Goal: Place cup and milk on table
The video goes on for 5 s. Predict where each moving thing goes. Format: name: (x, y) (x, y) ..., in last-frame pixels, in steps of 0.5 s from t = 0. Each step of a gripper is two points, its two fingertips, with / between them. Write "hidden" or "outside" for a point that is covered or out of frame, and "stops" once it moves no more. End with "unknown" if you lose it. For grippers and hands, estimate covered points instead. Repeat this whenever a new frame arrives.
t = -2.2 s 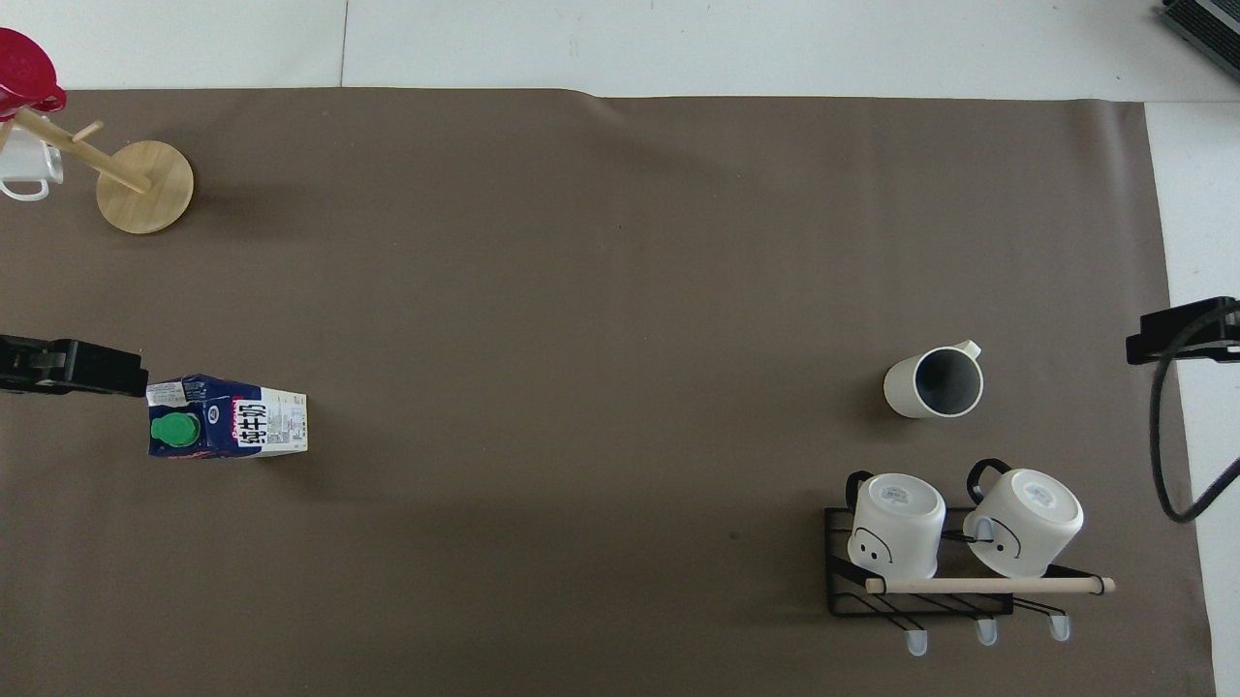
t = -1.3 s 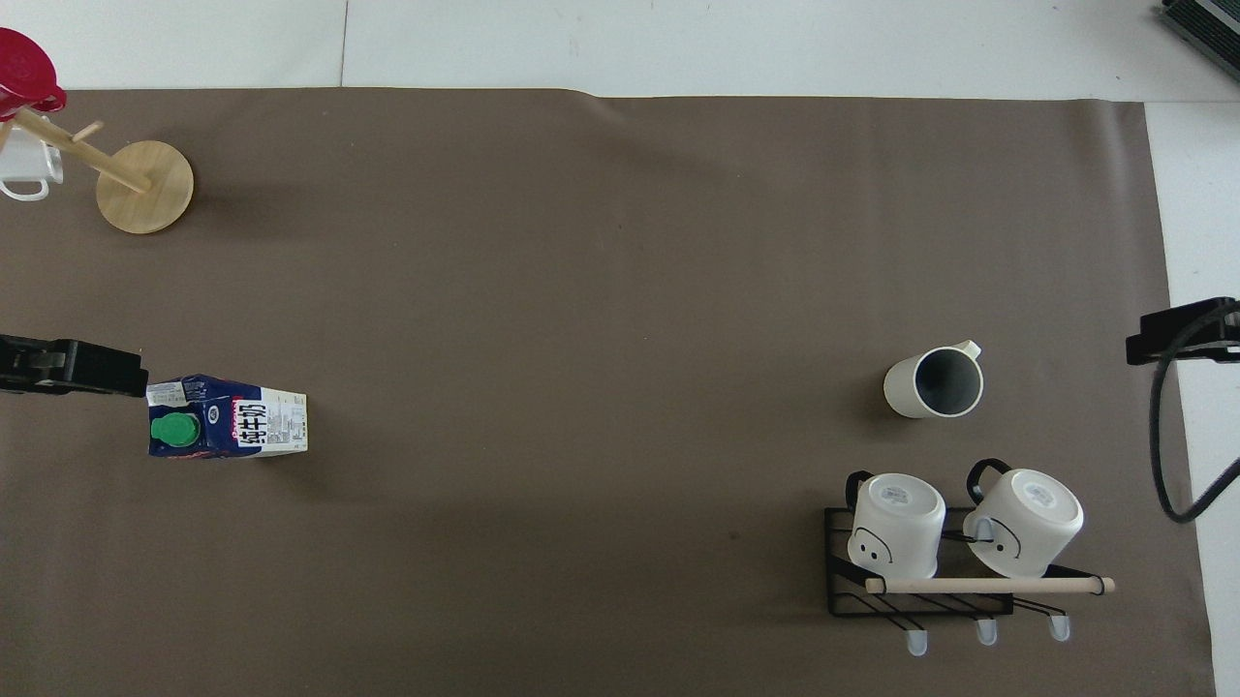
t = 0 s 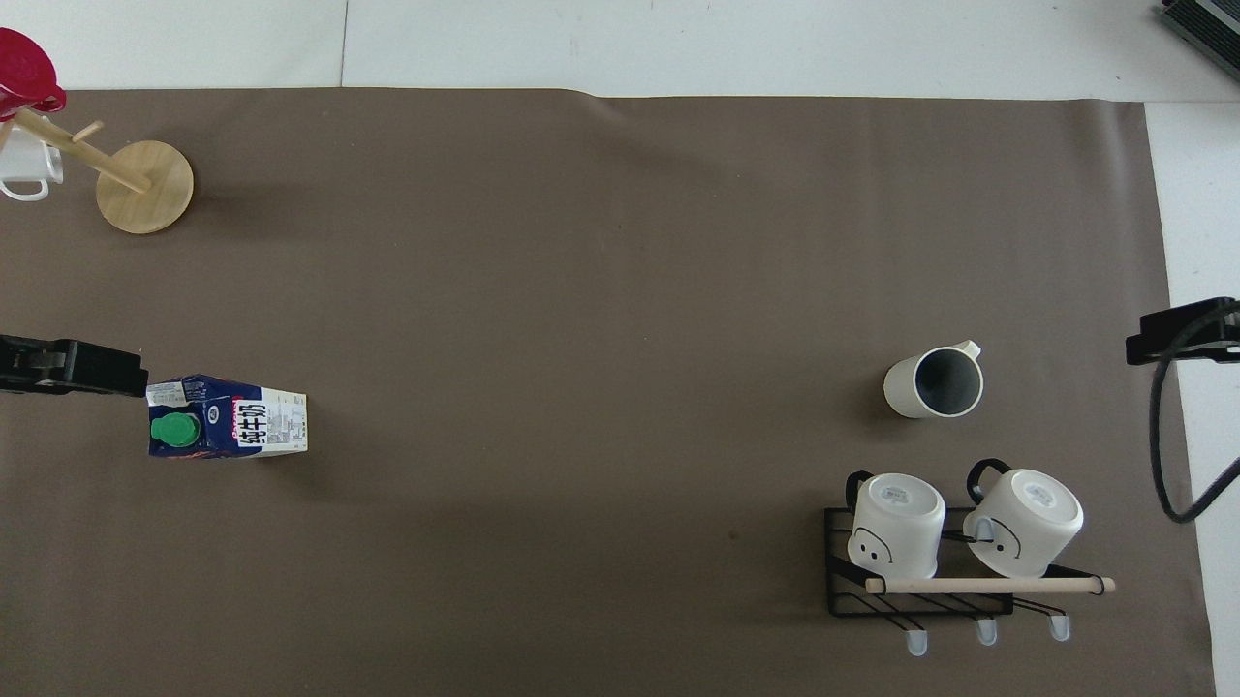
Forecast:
robot's right gripper: outside/(1138, 350) outside/(1138, 350) outside/(1138, 350) outside/(1138, 350) outside/(1138, 350) outside/(1138, 350) outside/(1138, 351) outside/(1138, 352) outside/(1135, 363) (1215, 356)/(1100, 346) (1112, 334)/(1009, 330)

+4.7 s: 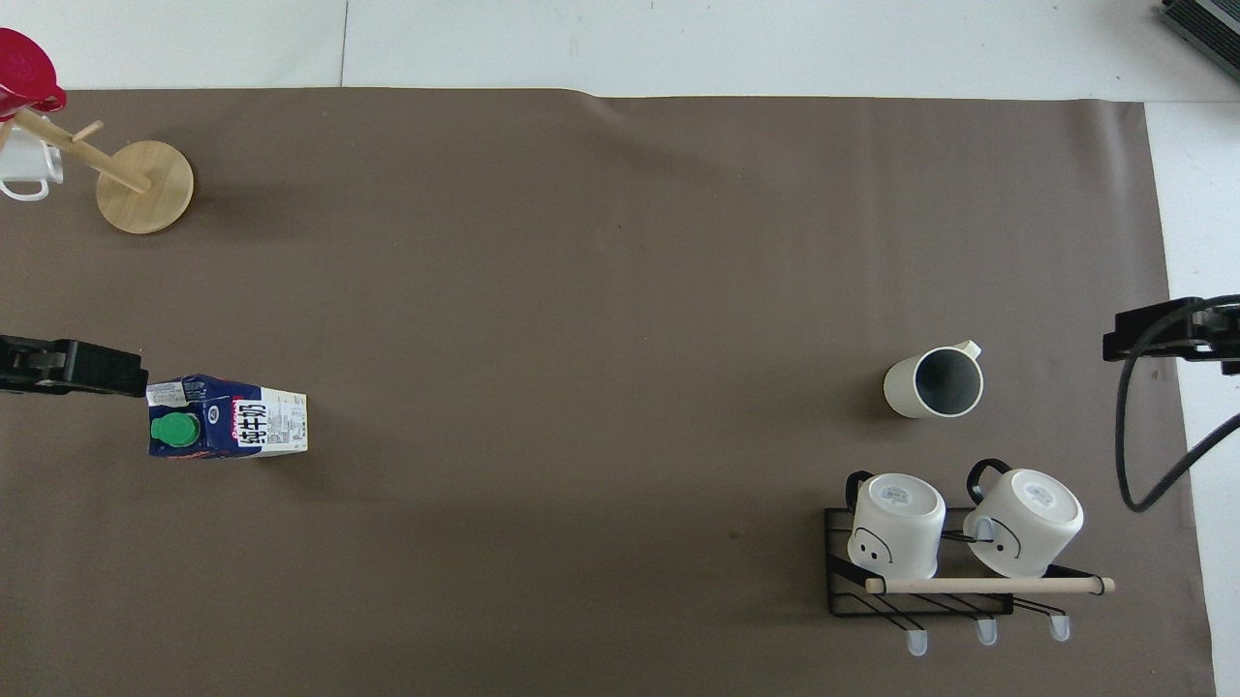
white cup with dark interior: (934, 381) (934, 381) (934, 381) (934, 381) (934, 381) (933, 380) (938, 365) (941, 351) (941, 341) (908, 338) (807, 346)
robot's right gripper: (1194, 357)/(1080, 348) (1051, 335)/(956, 334) (983, 354)/(903, 355) (961, 369)/(888, 369) (956, 367)/(885, 365) (941, 364)/(892, 363) (921, 360)/(915, 360) (919, 341)/(914, 341) (929, 339)/(924, 339) (839, 329)/(833, 328) (751, 342)/(746, 340)

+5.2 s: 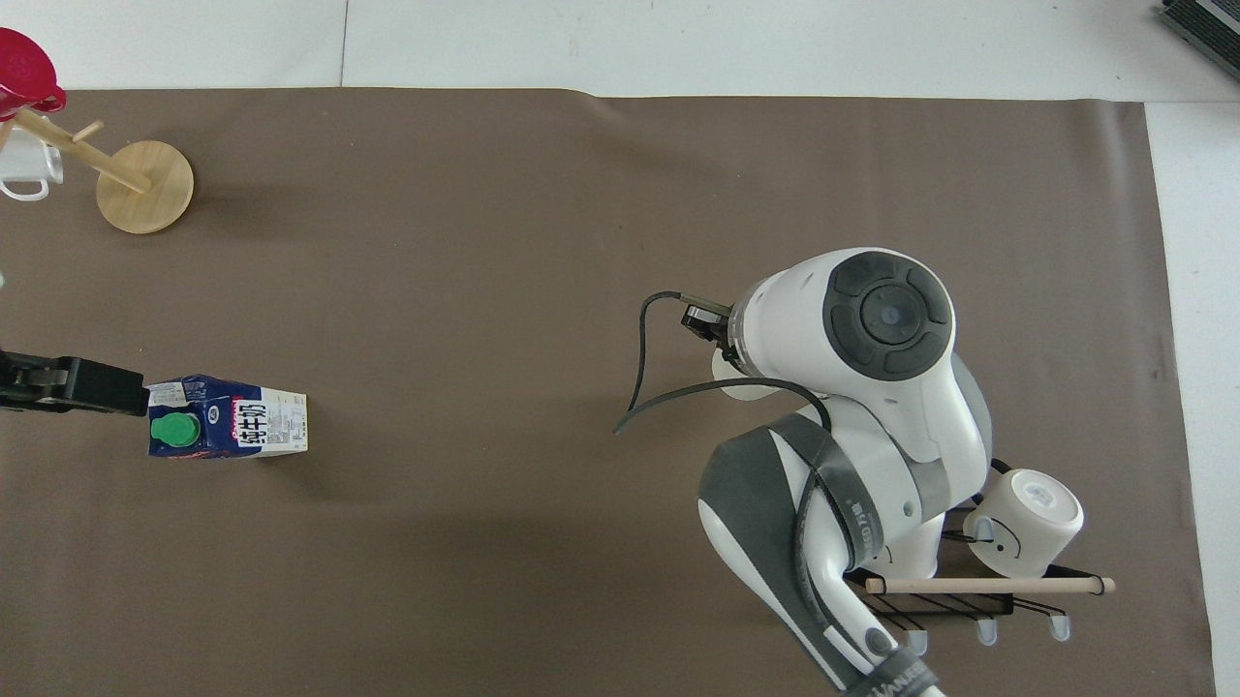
white cup with dark interior: (754, 356) (721, 370) hidden hidden hidden hidden (653, 405) stops
robot's left gripper: (134, 400)/(19, 397) (144, 401)/(28, 397) (153, 425)/(40, 421) (166, 425)/(56, 422) (178, 408)/(75, 408) (192, 407)/(95, 408) (207, 404)/(113, 405) (227, 416)/(138, 417) (231, 422)/(143, 423) (232, 420)/(148, 421) (229, 418)/(153, 418)
robot's right gripper: (739, 343)/(734, 341) (656, 373)/(651, 371) (638, 375)/(633, 373) (637, 387)/(633, 384) (641, 391)/(637, 389) (670, 394)/(619, 372) (694, 363)/(622, 335) (815, 362)/(727, 343) (999, 345)/(898, 337) (1115, 342)/(1012, 329) (1187, 343)/(1074, 332)

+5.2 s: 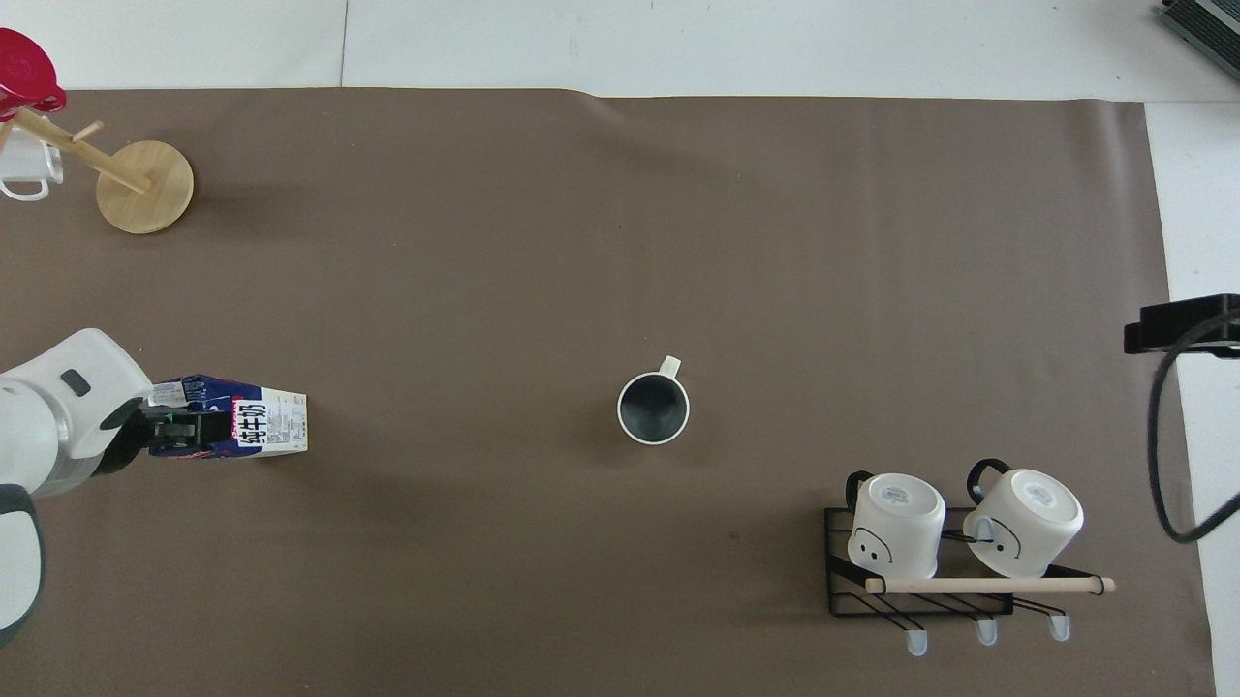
blue milk carton with green cap: (227, 416) (225, 416) (225, 416) (222, 414) (250, 404) (336, 389) (441, 379) (519, 384) stops
robot's left gripper: (218, 419)/(144, 419) (215, 419)/(148, 419) (213, 419)/(157, 418) (207, 415)/(158, 414) (205, 404)/(161, 404) (331, 387)/(289, 390) (464, 377)/(424, 382) (532, 380)/(495, 387) (529, 371)/(492, 377) stops
robot's right gripper: outside/(1143, 341) outside/(1151, 362) outside/(1143, 366) outside/(1126, 360) outside/(1124, 355) stops

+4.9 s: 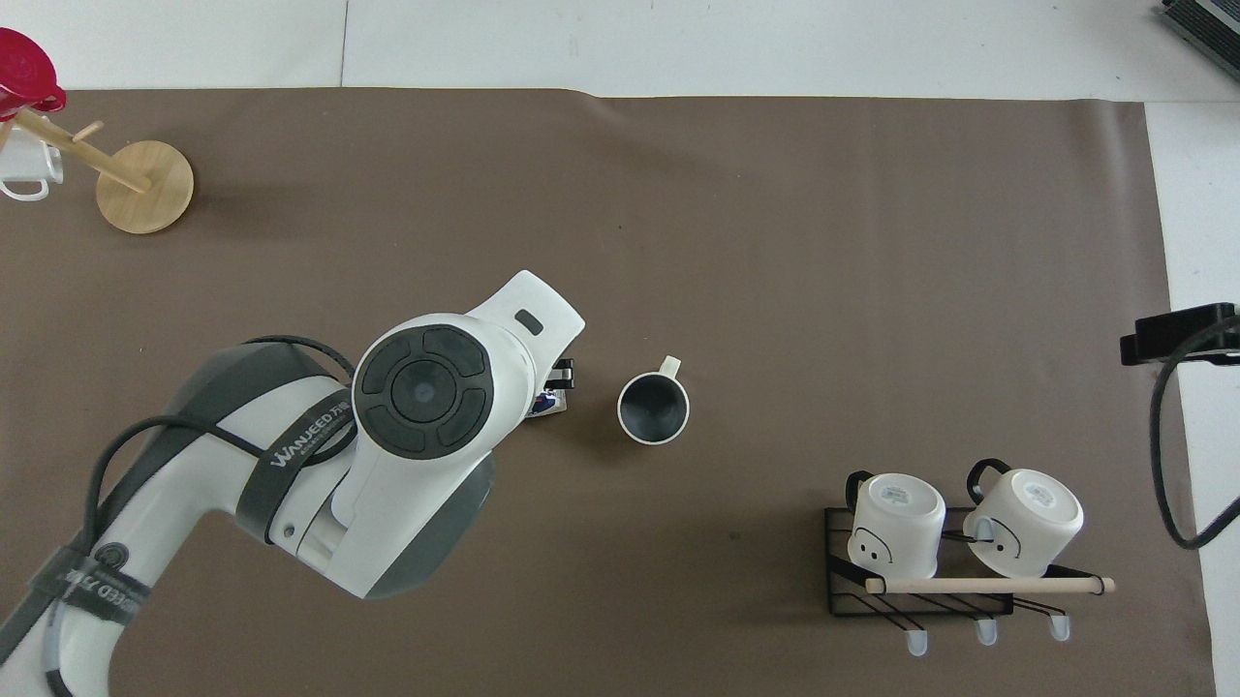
robot's left gripper: (527, 371)/(490, 373) (530, 374)/(482, 375) (544, 373)/(460, 375) (466, 356)/(369, 367) (293, 326)/(186, 341) (200, 317)/(89, 335) (202, 334)/(91, 340) (199, 337)/(88, 341) (171, 331)/(59, 338) stops

